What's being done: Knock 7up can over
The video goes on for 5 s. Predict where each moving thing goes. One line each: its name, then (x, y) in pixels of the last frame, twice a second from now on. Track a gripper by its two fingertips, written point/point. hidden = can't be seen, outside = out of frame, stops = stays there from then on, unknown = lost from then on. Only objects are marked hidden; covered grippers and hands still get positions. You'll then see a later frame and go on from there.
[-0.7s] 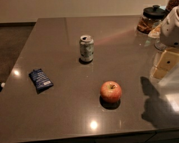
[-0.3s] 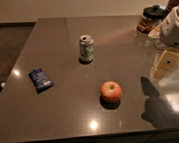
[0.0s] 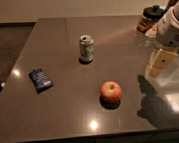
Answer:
silver-green 7up can: (87, 48) (87, 48) (87, 48) (87, 48) (87, 48) (87, 48) (86, 49) (88, 48) (94, 44) (99, 43) (100, 44)
robot gripper: (148, 78)/(146, 34) (133, 73)/(135, 34) (115, 65)/(122, 32) (103, 60)/(113, 30) (92, 58)/(103, 31) (82, 58)/(95, 32) (78, 54)/(88, 35) (79, 50)/(85, 37) (86, 47)/(90, 35) (92, 46)/(94, 34) (94, 50)/(96, 37)

